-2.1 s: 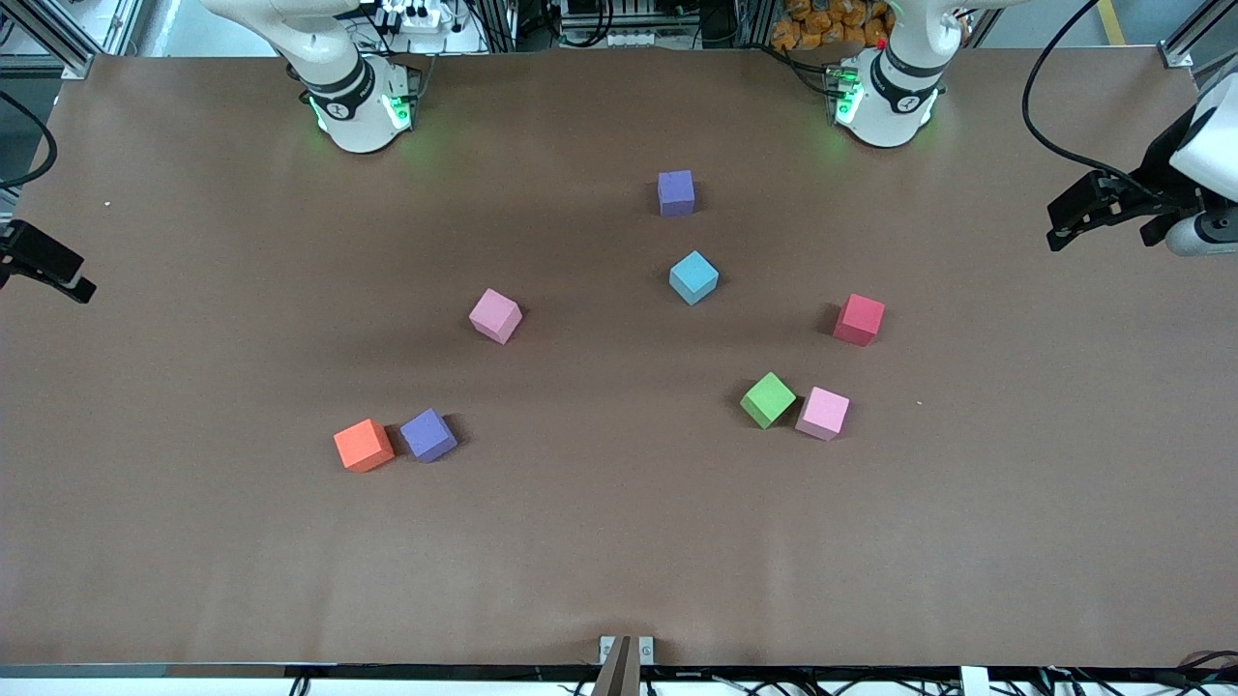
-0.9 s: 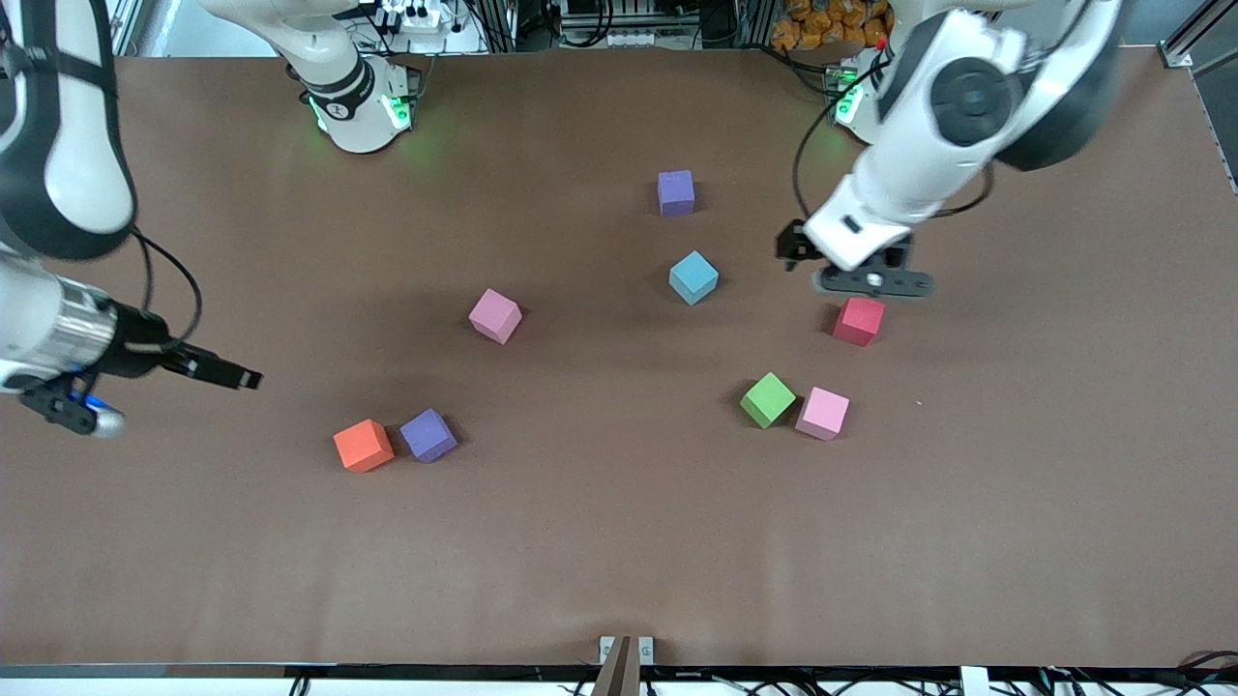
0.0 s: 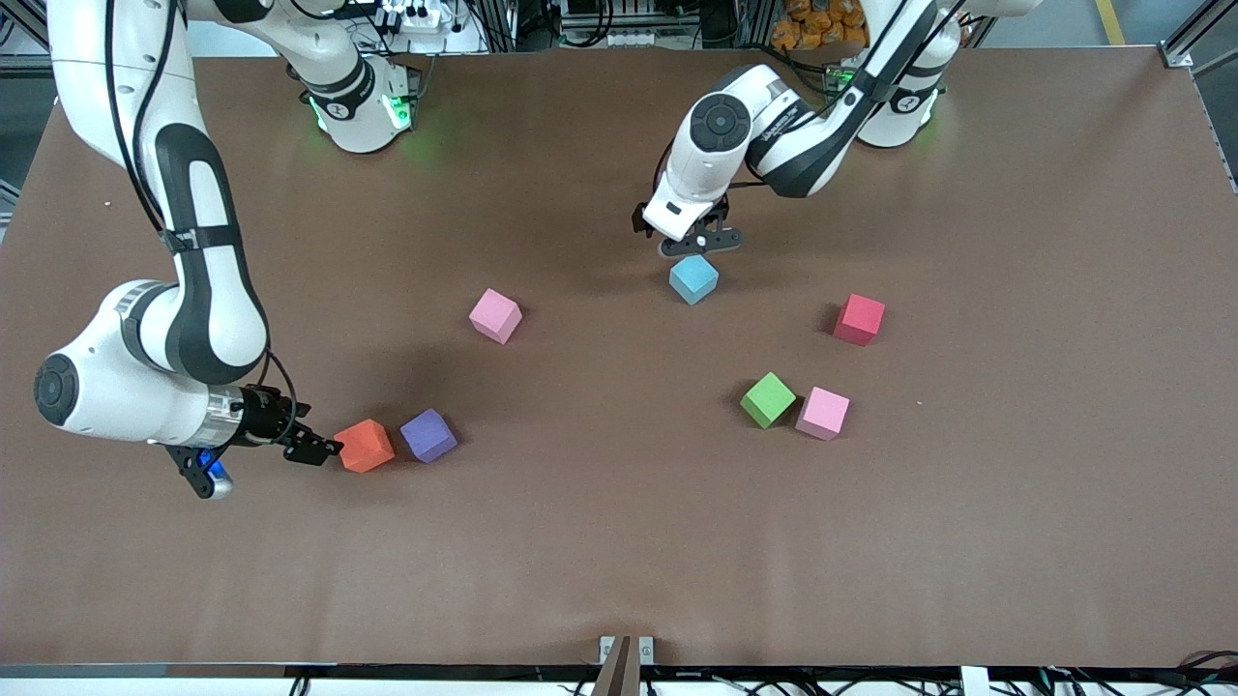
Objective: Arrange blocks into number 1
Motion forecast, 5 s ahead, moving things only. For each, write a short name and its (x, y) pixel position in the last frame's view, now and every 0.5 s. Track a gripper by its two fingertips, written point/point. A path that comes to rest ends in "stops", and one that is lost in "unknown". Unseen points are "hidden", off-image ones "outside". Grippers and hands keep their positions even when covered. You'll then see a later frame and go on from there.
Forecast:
purple block: hidden hidden hidden hidden (650, 186) (645, 175) (638, 160) stops
orange block: (364, 445) (364, 445) (365, 445) (366, 445) (367, 445) (354, 451) (335, 459) (321, 451) (353, 420) (408, 369) (493, 323)
robot's left gripper: (649, 234)/(697, 226) (649, 216)/(695, 205) (653, 209)/(697, 197) (655, 201)/(686, 192) (643, 192)/(669, 185) (625, 164)/(649, 161) (623, 152)/(646, 151) (622, 150)/(646, 149) (619, 160)/(647, 159) (598, 170)/(645, 166) (632, 240)/(677, 224)
robot's right gripper: (308, 412)/(338, 447) (334, 418)/(358, 457) (334, 418)/(359, 456) (341, 429)/(364, 469) (349, 430)/(373, 468) (357, 438)/(373, 462) (332, 450)/(352, 468) (294, 447)/(326, 457) (333, 419)/(364, 425) (396, 360)/(428, 367) (458, 328)/(489, 335)

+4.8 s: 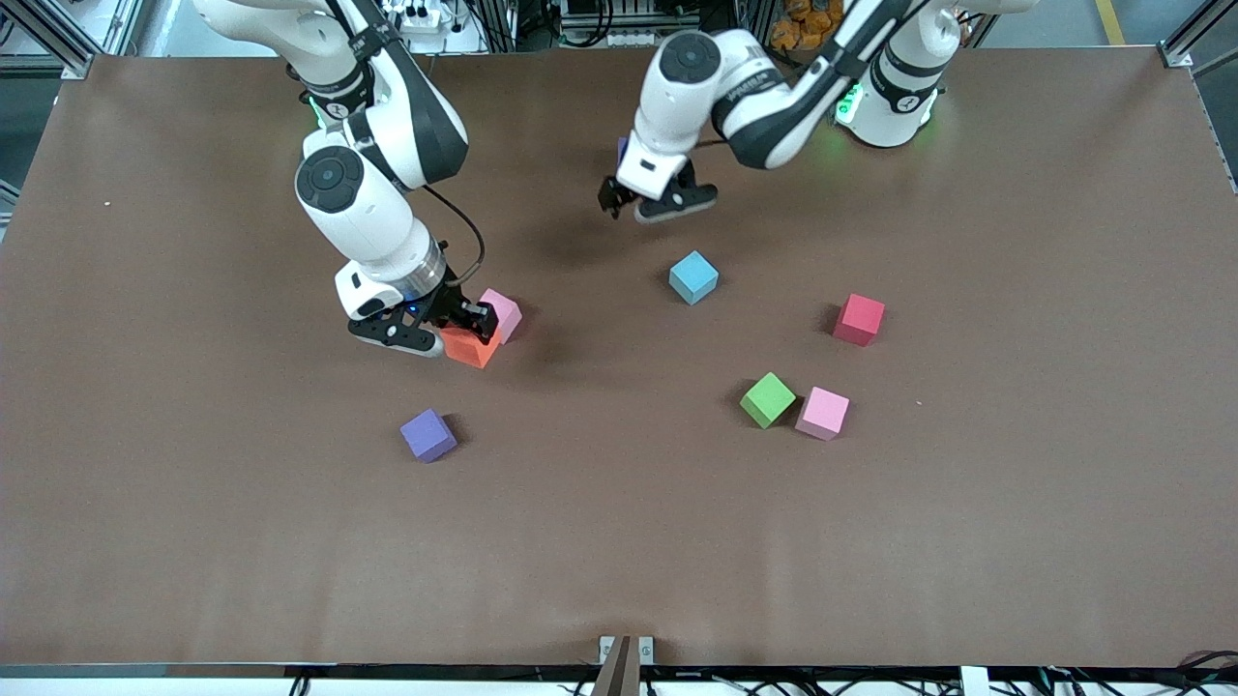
orange block: (470, 340) (545, 285) (594, 245) (613, 224) (628, 204) (625, 198) (631, 190) (642, 193) (641, 190) (641, 187) hidden
robot's left gripper: (613, 212)/(660, 200) (674, 288)/(714, 263) (680, 301)/(713, 268) (676, 289)/(708, 256) (678, 287)/(711, 255) (688, 292)/(714, 268) (685, 296)/(706, 277) (684, 312)/(706, 293) (681, 312)/(704, 294) (642, 270)/(669, 259) (632, 250)/(660, 245)
robot's right gripper: (454, 333)/(486, 340) (517, 288)/(548, 293) (585, 238)/(615, 238) (608, 215)/(637, 213) (614, 200)/(643, 198) (611, 194)/(640, 192) (616, 183)/(646, 180) (618, 181)/(663, 177) (600, 192)/(648, 191) (483, 242)/(534, 252) (416, 295)/(457, 320)

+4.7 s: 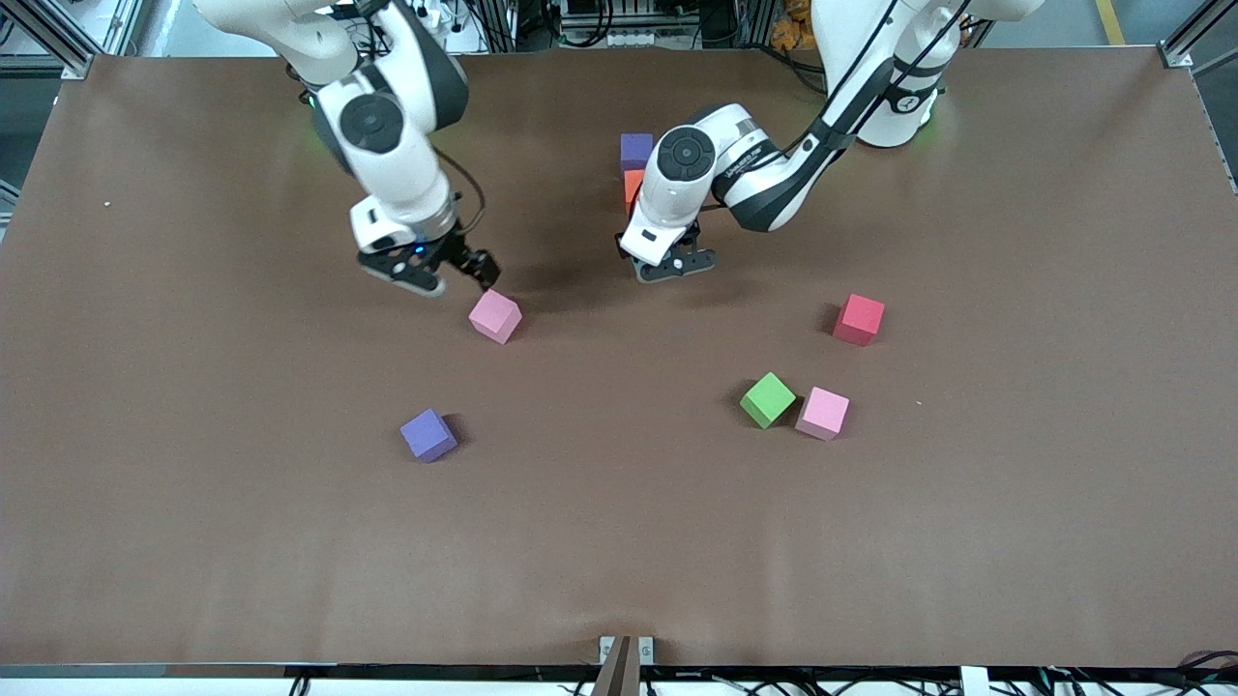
pink block: (495, 315) (495, 315) (495, 316) (495, 317) (497, 319) (496, 322) (514, 311) (590, 276) (634, 273) (645, 257) (644, 255)
robot's left gripper: (635, 258)/(663, 251) (627, 242)/(656, 239) (623, 234)/(652, 233) (629, 232)/(658, 231) (626, 227)/(655, 227) (618, 225)/(659, 225) (639, 256)/(690, 250) (749, 329)/(799, 306) (777, 368)/(822, 340) (769, 388)/(810, 357) (763, 398)/(802, 367)
robot's right gripper: (437, 269)/(484, 287) (443, 306)/(481, 330) (466, 304)/(505, 327) (474, 305)/(513, 327) (483, 312)/(510, 327) (478, 320)/(502, 332) (500, 305)/(528, 311) (581, 272)/(611, 268) (619, 274)/(648, 268) (629, 256)/(659, 249) (620, 253)/(667, 245)

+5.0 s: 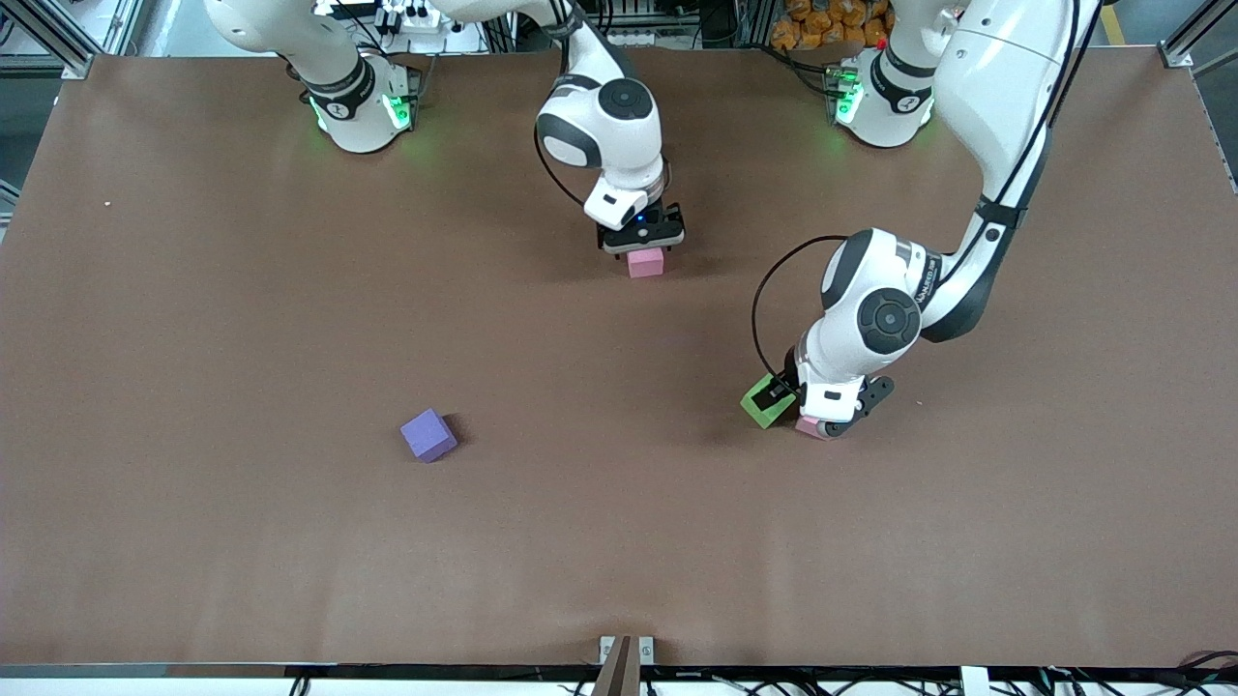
green block: (768, 400) (768, 400) (768, 400) (768, 402) (764, 403) (710, 378) (663, 344) (650, 326) (646, 309) (644, 294) (644, 287)
robot's left gripper: (763, 399)/(801, 367) (759, 405)/(797, 373) (754, 410)/(792, 379) (749, 410)/(780, 385) (744, 405)/(770, 389) (690, 373)/(720, 364) (645, 336)/(676, 332) (635, 320)/(665, 320) (623, 302)/(654, 305) (625, 289)/(656, 291) (625, 283)/(655, 285)
robot's right gripper: (619, 255)/(666, 247) (512, 307)/(563, 313) (378, 361)/(432, 369) (267, 364)/(330, 373) (187, 353)/(258, 362) (111, 328)/(188, 343) (103, 312)/(181, 327) (95, 315)/(172, 326) (77, 315)/(156, 326) (56, 315)/(135, 326) (57, 315)/(136, 326)

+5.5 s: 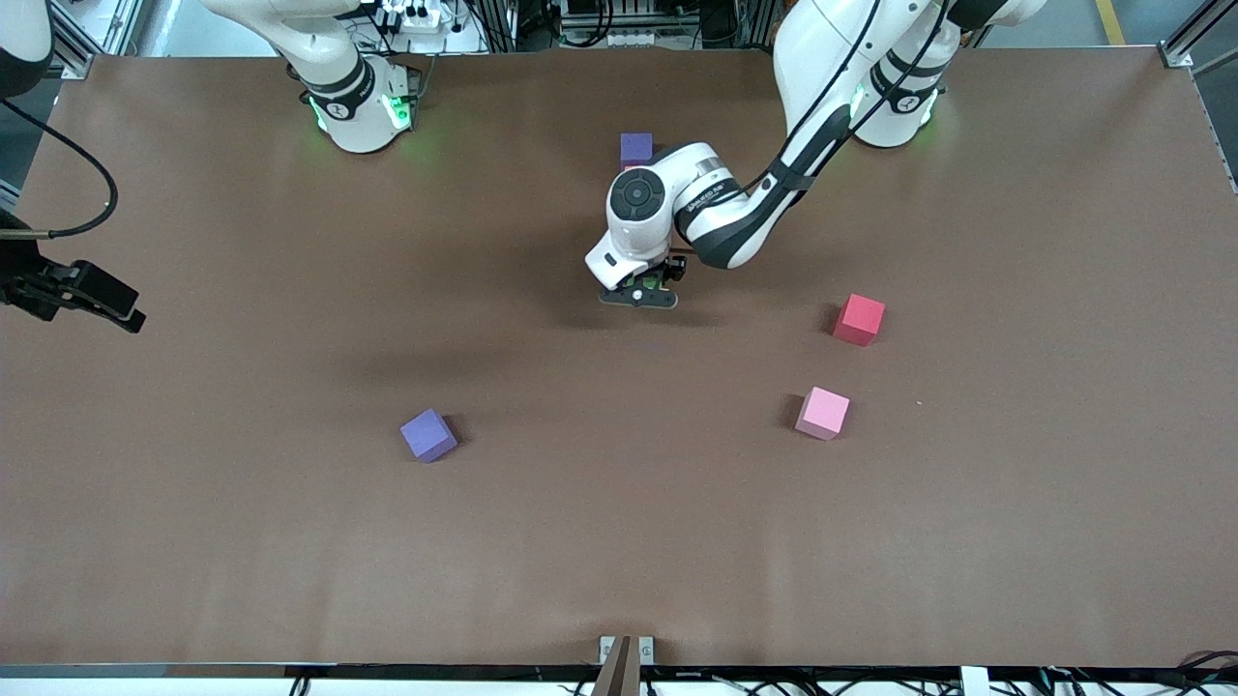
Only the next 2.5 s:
robot's left gripper: (627, 277)/(661, 280) (609, 291)/(659, 294) (644, 342)/(700, 333) (792, 371)/(854, 350) (975, 340)/(1049, 320) (1092, 264)/(1177, 244)

